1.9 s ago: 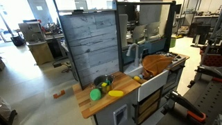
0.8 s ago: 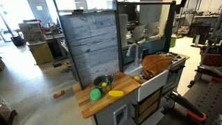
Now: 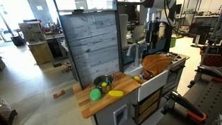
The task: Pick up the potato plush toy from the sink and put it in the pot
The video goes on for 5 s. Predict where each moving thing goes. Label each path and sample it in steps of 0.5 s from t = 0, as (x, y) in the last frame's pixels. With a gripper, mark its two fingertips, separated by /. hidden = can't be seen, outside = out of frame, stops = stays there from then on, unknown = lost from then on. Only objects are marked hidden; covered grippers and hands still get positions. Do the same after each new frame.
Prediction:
brown potato plush toy: (143, 83) (143, 83) (143, 83) (143, 83) (143, 83) (144, 83) (145, 80) (145, 76) (147, 72) (145, 68) (140, 58)
gripper: (154, 48)/(149, 49) (147, 65)/(143, 67) (145, 74)/(141, 77) (145, 78)/(141, 81) (146, 79)/(141, 82) (147, 80)/(144, 82) (146, 80)/(145, 80) (147, 74)/(147, 74) (149, 69)/(149, 69) (150, 67)/(149, 68) (142, 56)/(141, 56)

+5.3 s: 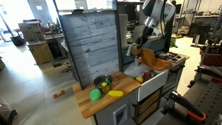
brown potato plush toy: (136, 50) (140, 53) (144, 56) (138, 47) (149, 50) (152, 57) (153, 64) (153, 68) stops
orange cloth: (153, 60) (150, 63) (146, 67) (143, 65) (146, 66) (148, 67) stops
gripper: (139, 49)/(138, 49) (145, 51)/(144, 51) (150, 54)/(149, 54) (140, 45)/(139, 45) (152, 46)/(151, 46) (160, 58)/(158, 58) (160, 58)/(157, 58) (160, 58)/(157, 58) (160, 58)/(157, 58) (160, 58)/(157, 58) (160, 58)/(154, 58)

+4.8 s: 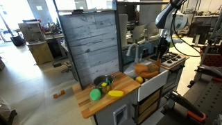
brown potato plush toy: (153, 68) (153, 68) (153, 68) (153, 68) (153, 68) (151, 65) (146, 60) (141, 55) (126, 57) (116, 60) (117, 63)
gripper: (160, 58)/(156, 58) (160, 59)/(153, 59) (157, 63)/(150, 64) (156, 64)/(149, 65) (154, 66)/(151, 67) (153, 64)/(152, 64) (149, 56)/(148, 57) (140, 51)/(139, 52) (125, 54)/(124, 55) (115, 56)/(114, 57) (117, 60)/(116, 61)

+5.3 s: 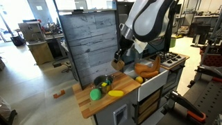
brown potato plush toy: (118, 64) (119, 65) (119, 65) (119, 65) (119, 65) (111, 69) (102, 73) (106, 78) stops
gripper: (117, 61)/(115, 62) (116, 62)/(115, 63) (118, 61)/(117, 62) (118, 61)/(117, 62) (118, 61)/(117, 62) (113, 66)/(112, 67) (100, 69)/(99, 71) (105, 74)/(104, 78) (105, 73)/(104, 79) (105, 73)/(104, 79) (105, 71)/(103, 81)

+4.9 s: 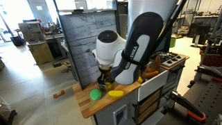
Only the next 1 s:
gripper: (105, 72)/(103, 80) (105, 69)/(102, 80) (110, 70)/(107, 82)

